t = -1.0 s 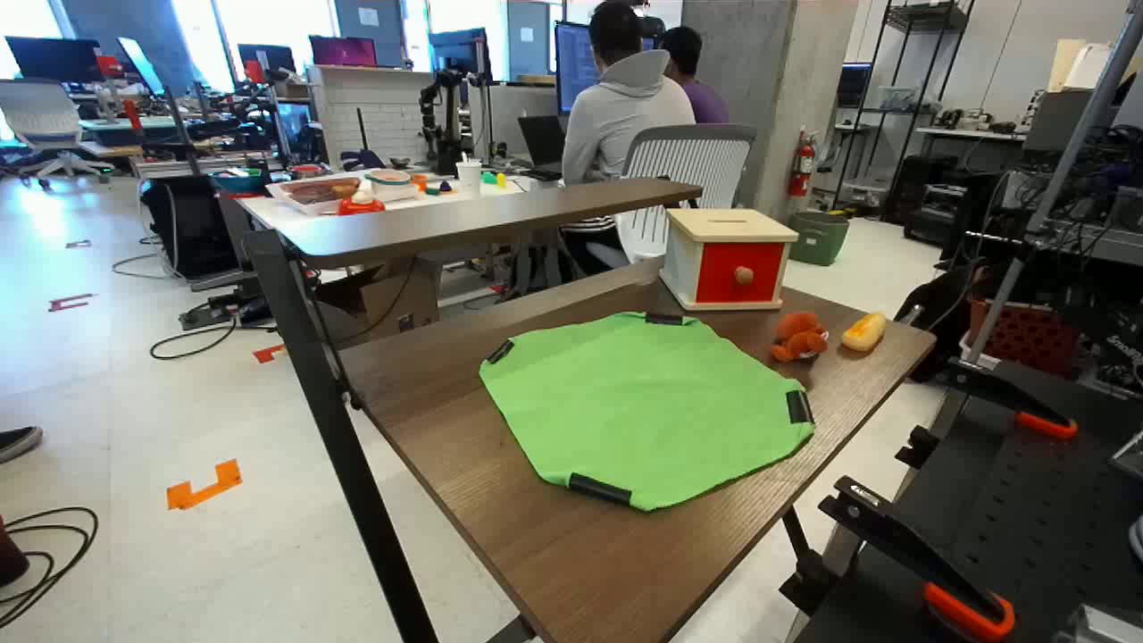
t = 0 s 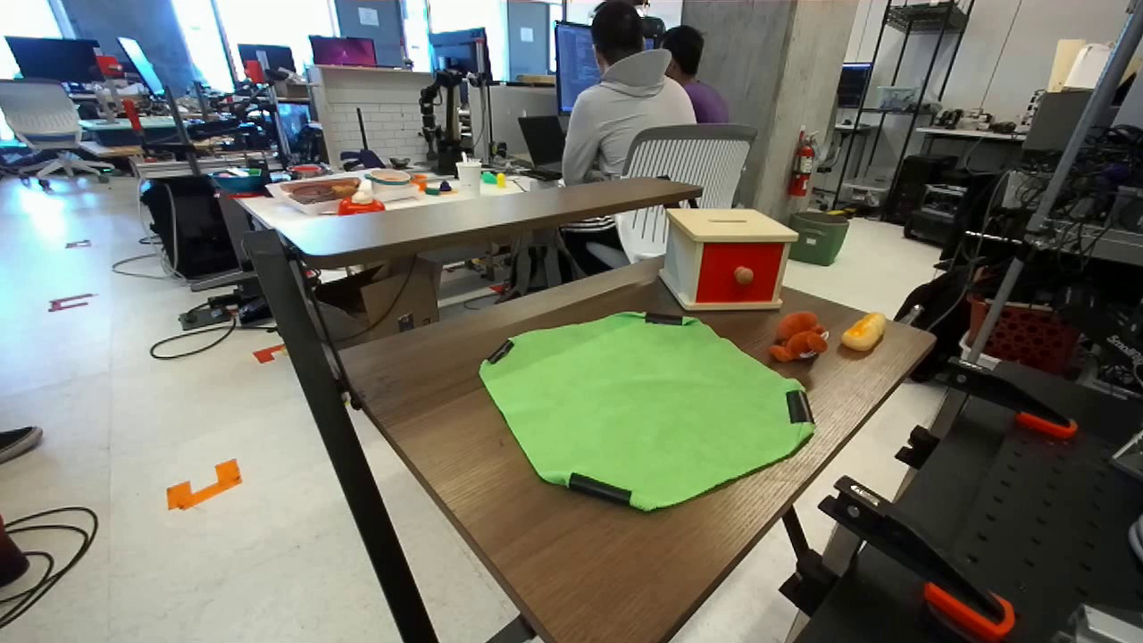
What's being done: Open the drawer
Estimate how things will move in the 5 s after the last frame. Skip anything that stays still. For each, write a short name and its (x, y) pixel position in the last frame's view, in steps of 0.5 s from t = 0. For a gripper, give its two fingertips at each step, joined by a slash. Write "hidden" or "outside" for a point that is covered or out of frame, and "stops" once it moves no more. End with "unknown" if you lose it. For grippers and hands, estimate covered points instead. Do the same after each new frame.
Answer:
gripper: outside (893, 49)/outside (864, 130)/(830, 97) (887, 193)/(840, 174) (882, 215)/(828, 201) (854, 251)/(798, 244) (829, 276)/(772, 272) (809, 278)/(752, 274) (791, 283)/(735, 281) (780, 286)/(726, 284) (758, 288)/(733, 286)

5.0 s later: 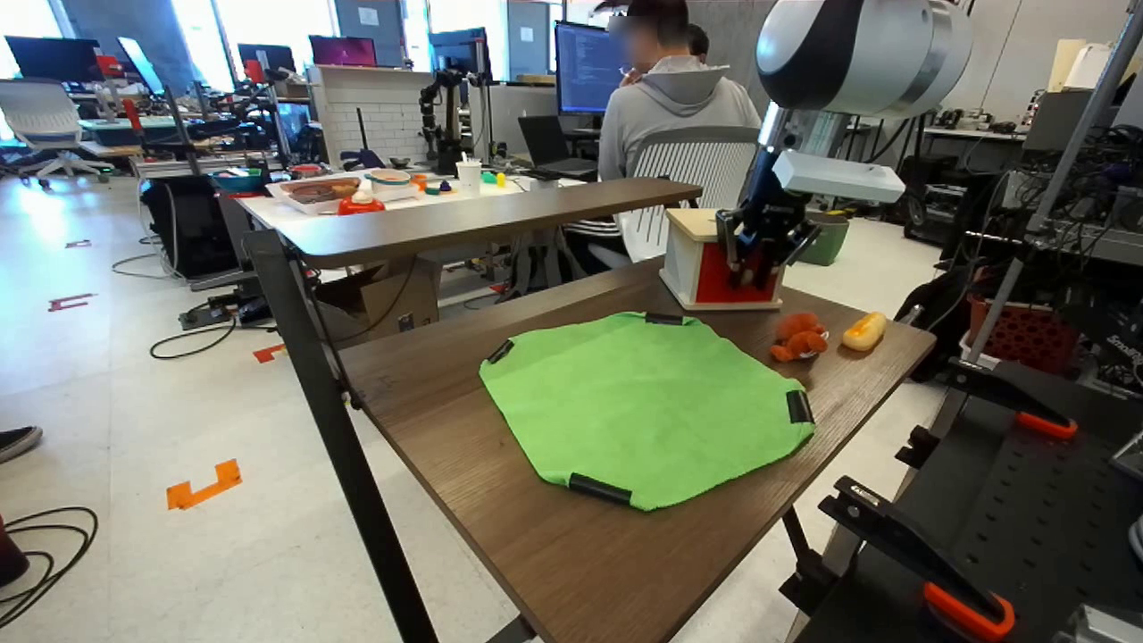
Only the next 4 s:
red wooden drawer with knob: (736, 270) (737, 271) (737, 273) (741, 278) (746, 284) stops
gripper: (758, 288)/(733, 286) (753, 289)/(736, 288) (754, 293)/(738, 292) (760, 300)/(744, 300) (773, 312)/(756, 313) (783, 322)/(760, 323) (794, 324)/(741, 327) (792, 290)/(735, 291) (784, 238)/(730, 235)

